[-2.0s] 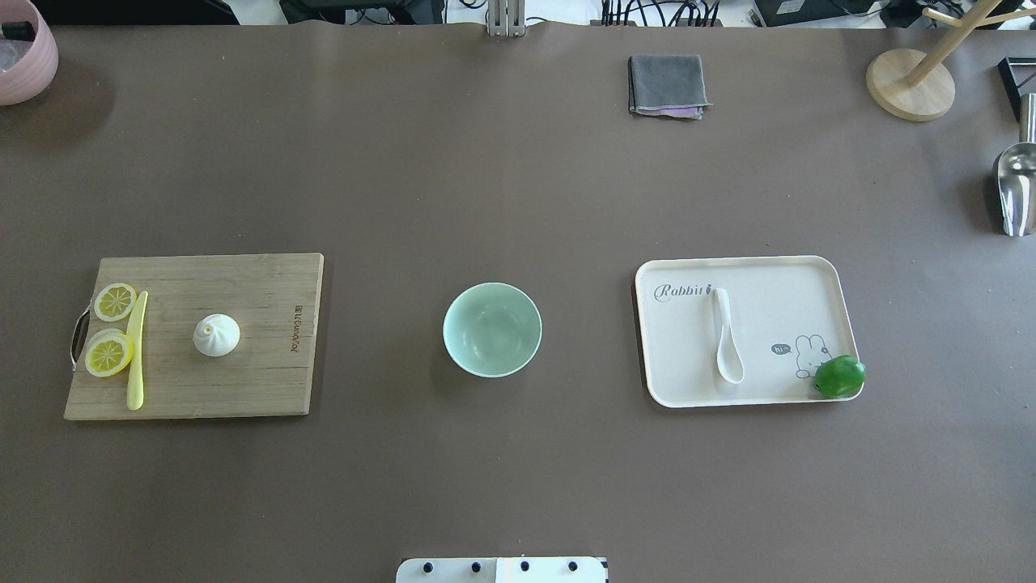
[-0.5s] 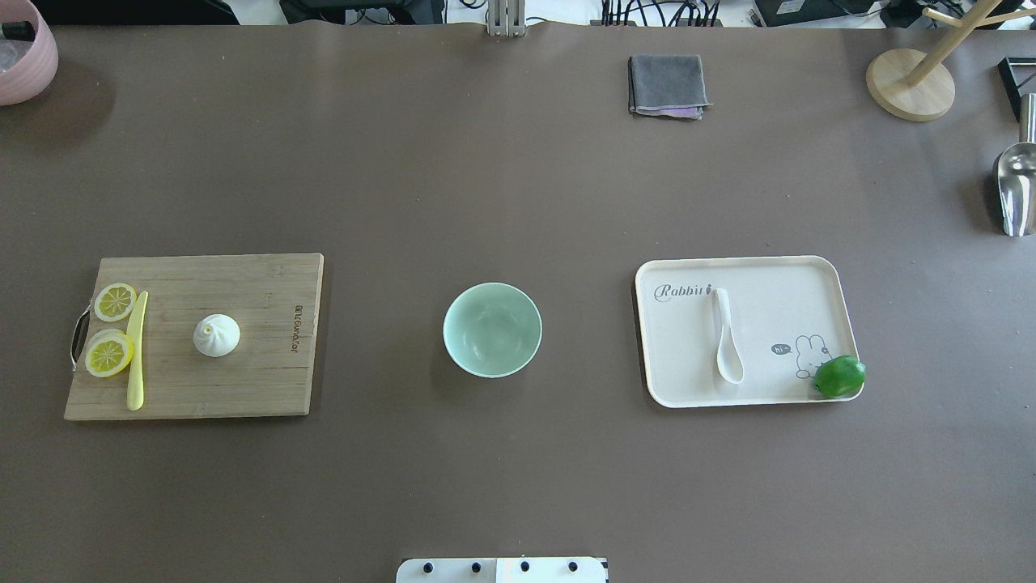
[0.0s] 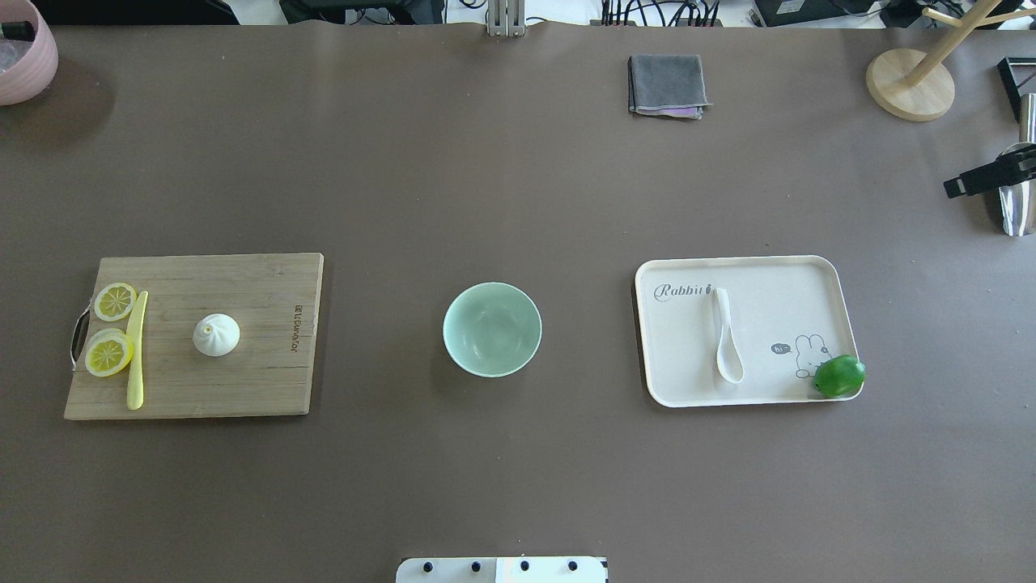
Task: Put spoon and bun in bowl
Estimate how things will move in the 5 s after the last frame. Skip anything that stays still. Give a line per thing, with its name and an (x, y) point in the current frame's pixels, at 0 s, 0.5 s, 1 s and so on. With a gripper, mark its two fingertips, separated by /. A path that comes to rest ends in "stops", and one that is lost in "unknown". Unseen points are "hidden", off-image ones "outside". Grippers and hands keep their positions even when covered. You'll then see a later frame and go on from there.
white ceramic spoon: (727, 337) (727, 337) (727, 337) (727, 337) (724, 336) (708, 330) (639, 314) (552, 303) hidden (507, 319) (508, 317)
robot's right gripper: (927, 193)/(983, 175) (793, 248)/(854, 240) (728, 305)/(787, 303) (702, 331)/(751, 332) (707, 332)/(734, 333) (704, 327)/(709, 327) (635, 303)/(640, 304) (555, 286)/(560, 288) (505, 297)/(510, 300) (504, 321)/(508, 324) (496, 312)/(520, 326)

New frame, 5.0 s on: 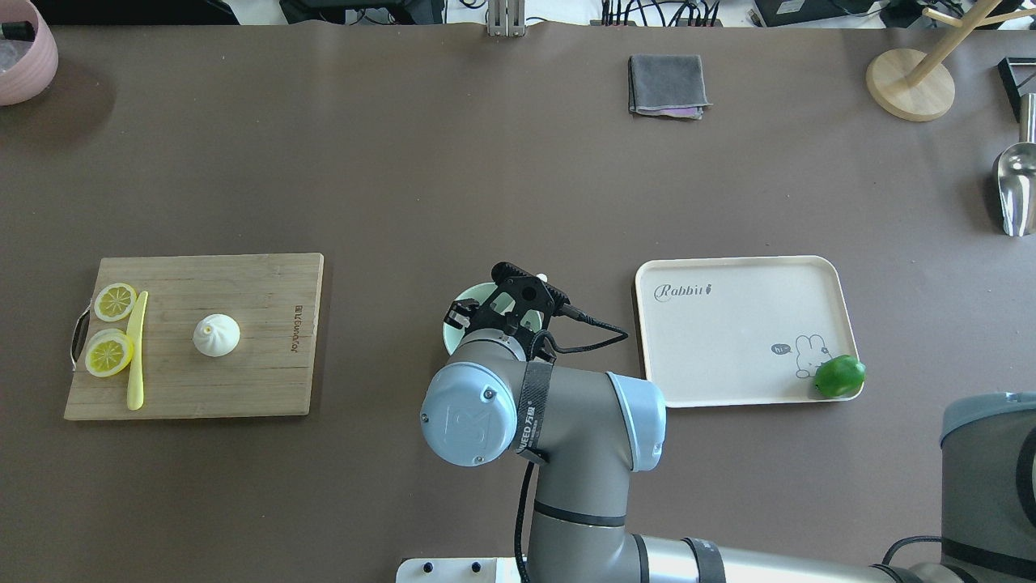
white steamed bun: (217, 335) (217, 335) (217, 335) (217, 335) (217, 335) (236, 327) (293, 313) (368, 295) (463, 313) (481, 325) (481, 325)
robot's left gripper: outside outside (48, 239)/(103, 245) (161, 307)/(218, 313) (191, 323)/(242, 331) (223, 325)/(242, 329) (299, 295)/(311, 296) (422, 289)/(430, 288) (459, 306)/(480, 305) (435, 313)/(495, 311) (364, 294)/(424, 298)
robot's right gripper: (495, 311)/(522, 325) (517, 259)/(580, 283) (669, 189)/(739, 190) (846, 165)/(912, 148) (909, 174)/(971, 152) (913, 175)/(975, 153) (929, 188)/(990, 166) (951, 209)/(1010, 187) (953, 211)/(1012, 188) (960, 208)/(1021, 186) (1022, 208)/outside

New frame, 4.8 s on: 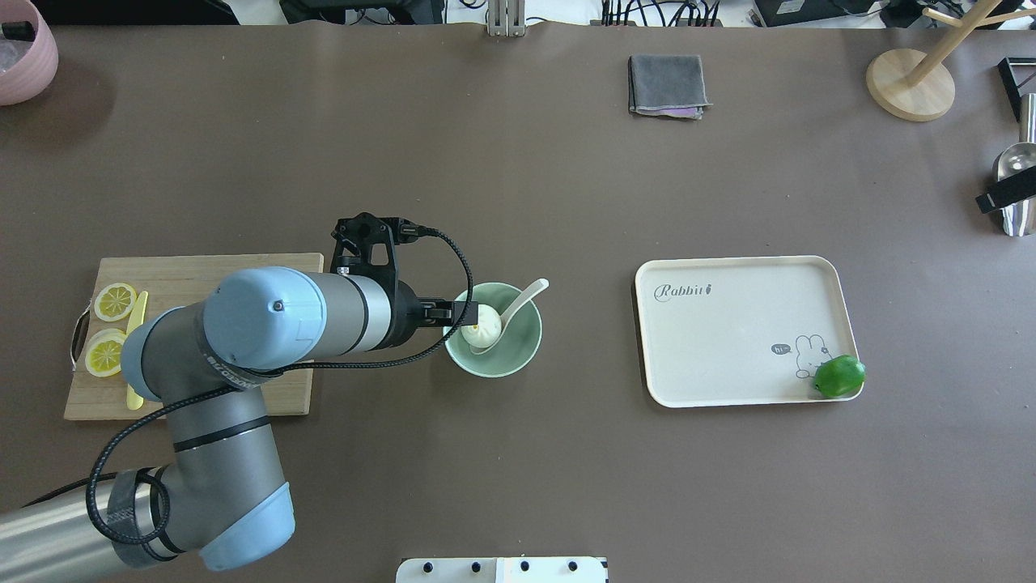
robot's left gripper: (411, 309)/(471, 311) (303, 266)/(362, 275) (121, 213)/(180, 231) outside outside outside outside outside stops
robot's right gripper: (984, 205)/outside outside outside outside stops

